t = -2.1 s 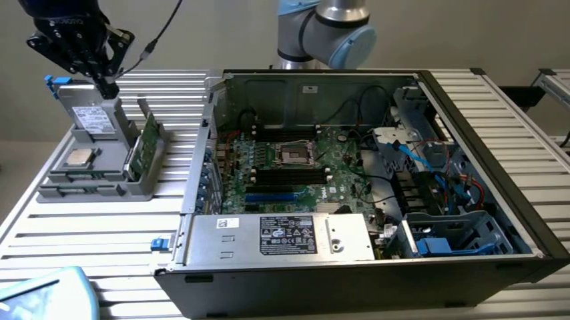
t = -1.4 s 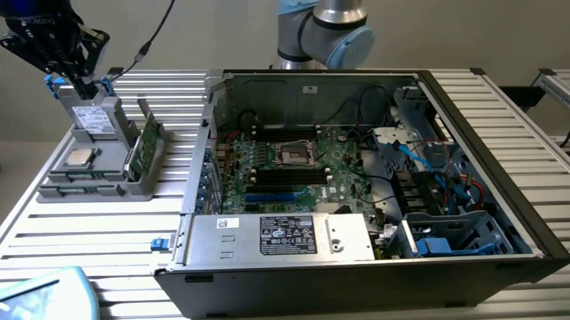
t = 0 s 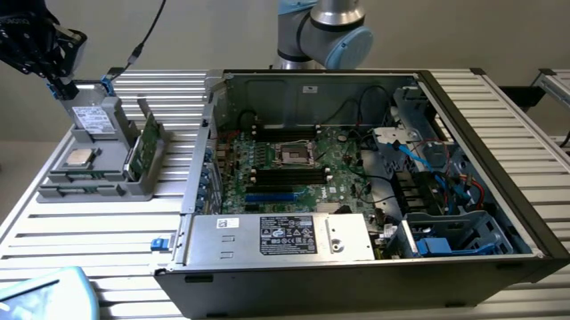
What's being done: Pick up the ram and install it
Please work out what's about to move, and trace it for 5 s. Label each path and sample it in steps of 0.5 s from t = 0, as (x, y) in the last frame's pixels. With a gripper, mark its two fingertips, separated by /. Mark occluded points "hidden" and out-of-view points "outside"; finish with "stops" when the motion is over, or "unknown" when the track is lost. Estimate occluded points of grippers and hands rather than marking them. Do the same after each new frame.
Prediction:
gripper: (72, 94)/(71, 94) (72, 94)/(71, 94) (71, 94)/(70, 94) (70, 93)/(70, 93) (70, 92)/(69, 92) (68, 90)/(68, 90) (67, 90)/(66, 90) (65, 90)/(65, 90) (64, 90)/(63, 91) stops

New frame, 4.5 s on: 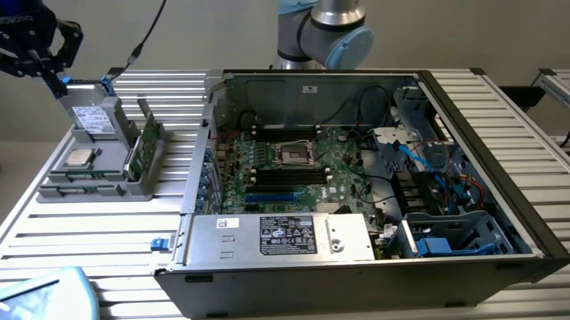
gripper: (62, 91)/(61, 91) (61, 91)/(60, 91) (60, 91)/(59, 92) (59, 92)/(58, 92) (58, 93)/(57, 93) (57, 93)/(57, 93) (57, 94)/(56, 94) (56, 95)/(55, 95) (55, 97)/(55, 97) stops

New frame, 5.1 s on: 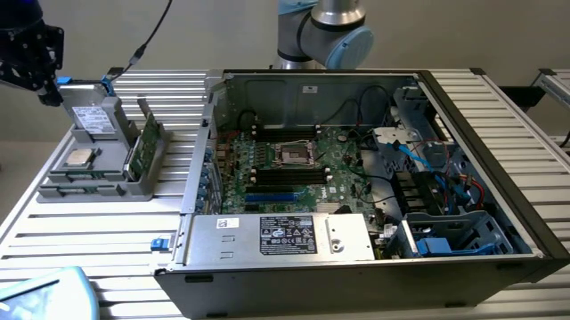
gripper: (54, 101)/(54, 101) (53, 103)/(53, 103) (53, 104)/(53, 105) (53, 104)/(51, 106) (52, 101)/(47, 110) (45, 103)/(39, 112) (42, 106)/(36, 114) (43, 108)/(37, 117) (41, 112)/(35, 121) (44, 114)/(39, 123) (48, 117)/(43, 126)

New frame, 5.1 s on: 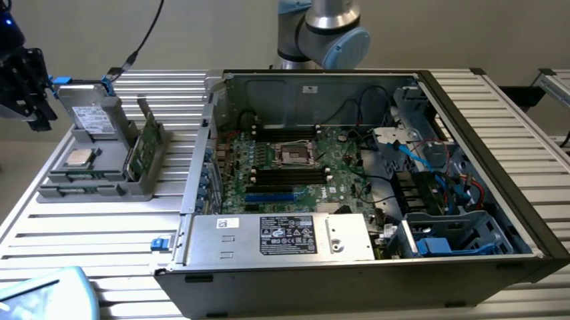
gripper: (49, 118)/(43, 127) (51, 123)/(46, 132) (54, 127)/(49, 136) (57, 132)/(52, 141) (57, 139)/(52, 148) (57, 146)/(52, 156) (59, 153)/(54, 162) (60, 159)/(55, 168) (61, 165)/(56, 175) (64, 170)/(60, 179) (69, 173)/(64, 183)

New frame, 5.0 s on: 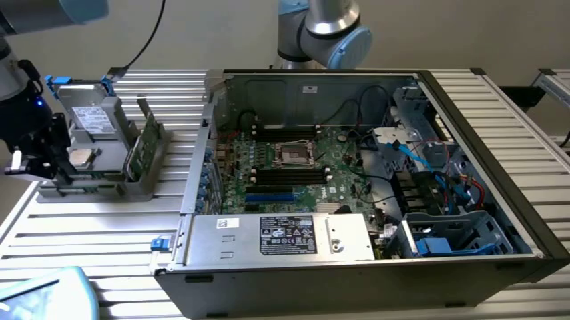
gripper: (69, 173)/(64, 183) (71, 174)/(67, 184) (74, 175)/(70, 184) (76, 176)/(72, 186) (78, 176)/(74, 186) (79, 175)/(75, 185) (77, 176)/(74, 186) (79, 179)/(76, 189) (81, 178)/(78, 188) (82, 179)/(79, 189) (77, 184)/(74, 193)

